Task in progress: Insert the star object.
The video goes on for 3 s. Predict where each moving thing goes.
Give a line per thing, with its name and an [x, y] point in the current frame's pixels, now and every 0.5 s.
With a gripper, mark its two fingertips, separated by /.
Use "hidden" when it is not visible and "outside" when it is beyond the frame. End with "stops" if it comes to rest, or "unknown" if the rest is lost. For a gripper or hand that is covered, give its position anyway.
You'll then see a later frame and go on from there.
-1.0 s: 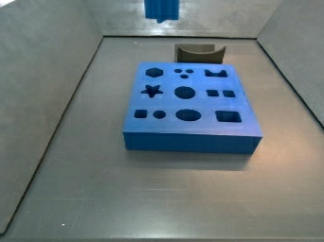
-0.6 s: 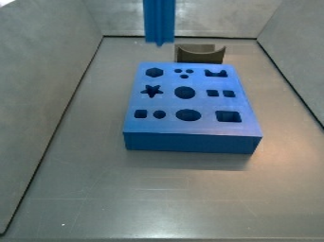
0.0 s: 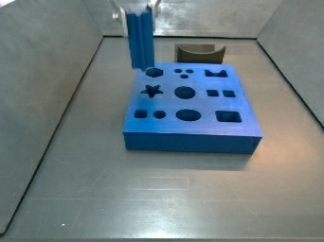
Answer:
blue star-shaped peg: [141, 40] [150, 63] [149, 67] [147, 76] [145, 85] [143, 93] [142, 98]
blue board with shaped holes: [190, 107] [190, 107] [190, 107] [187, 108] [185, 109] [183, 111] [181, 114]
gripper: [149, 31]/[129, 35] [157, 53]/[138, 56] [156, 59]/[136, 62] [163, 60]/[143, 63] [152, 69]/[133, 71] [151, 85]/[131, 87] [150, 90]/[131, 92]

